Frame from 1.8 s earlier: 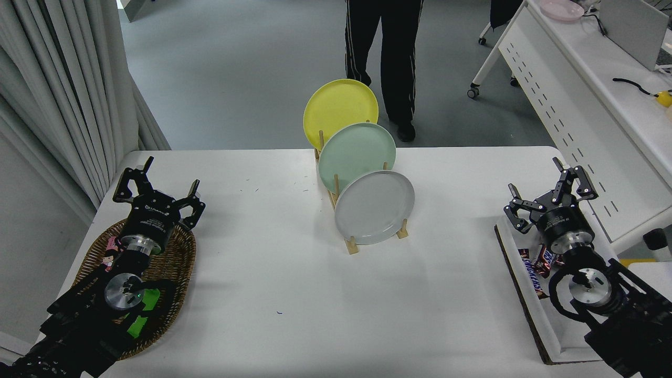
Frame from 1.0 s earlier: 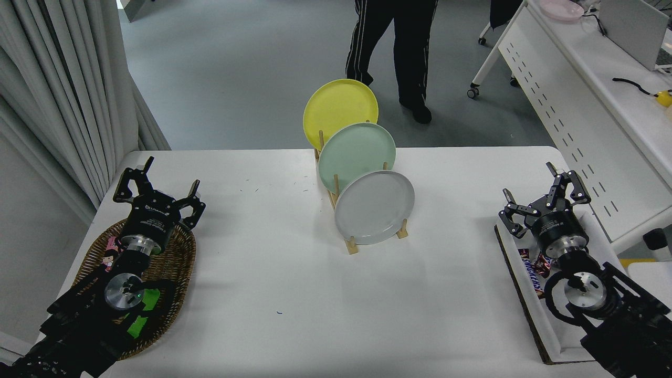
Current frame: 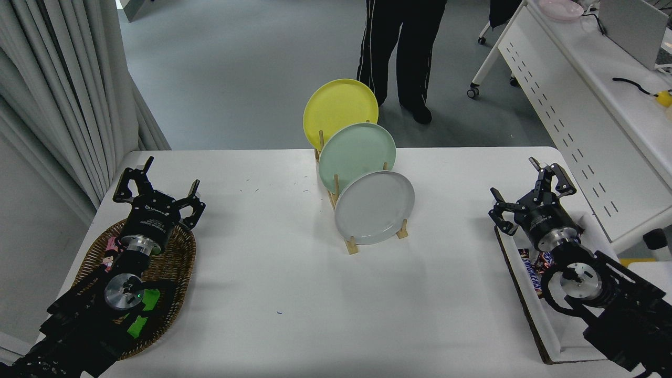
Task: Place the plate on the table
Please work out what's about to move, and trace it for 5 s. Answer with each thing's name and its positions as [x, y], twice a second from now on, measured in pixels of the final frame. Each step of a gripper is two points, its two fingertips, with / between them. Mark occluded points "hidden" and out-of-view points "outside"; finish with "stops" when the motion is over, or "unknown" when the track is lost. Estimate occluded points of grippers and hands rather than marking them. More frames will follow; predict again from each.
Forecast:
robot's right gripper: [534, 158]/[499, 186] [506, 147]/[482, 185] [484, 137]/[470, 181] [440, 150]/[435, 197] [436, 146]/[433, 192] [412, 147]/[410, 192] [393, 149]/[396, 192] [385, 163]/[390, 206] [385, 157]/[389, 199] [391, 149]/[394, 190] [383, 153]/[384, 186]

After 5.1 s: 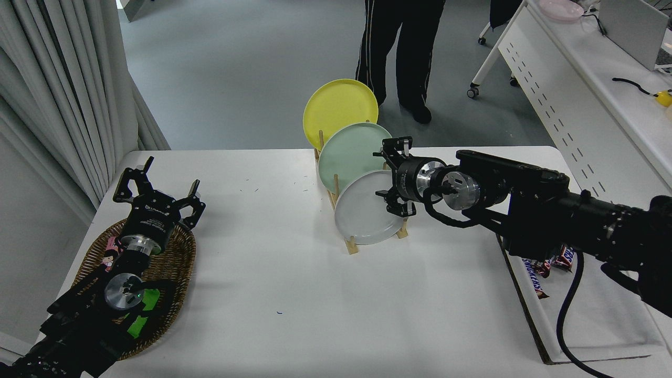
grey plate: [375, 208] [375, 208] [375, 208] [376, 207] [377, 205] [376, 206] [363, 192] [338, 170] [320, 186] [319, 235] [334, 281]
robot's right gripper: [380, 153]/[381, 184] [376, 154]/[377, 182] [386, 147]/[386, 169] [391, 149]/[390, 164] [389, 158]/[389, 163] [385, 164]/[385, 164] [376, 150]/[376, 150] [361, 123]/[361, 123] [351, 124]/[351, 124] [343, 197]/[343, 197] [377, 253]/[377, 253]

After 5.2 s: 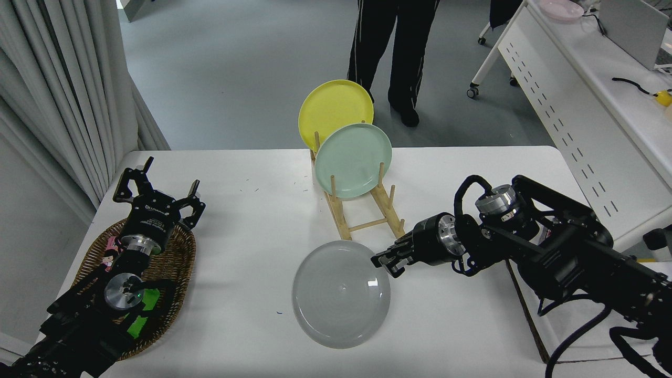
grey plate: [341, 294] [346, 311] [346, 315] [345, 314] [345, 313] [347, 318] stops
robot's right gripper: [379, 266]/[379, 266] [386, 291]/[386, 291] [385, 297]/[385, 297] [385, 295]/[385, 295] [390, 291]/[380, 296] [400, 281]/[373, 297] [391, 258]/[368, 283] [397, 223]/[376, 258] [468, 183]/[435, 213] [515, 177]/[475, 203] [528, 188]/[490, 212]

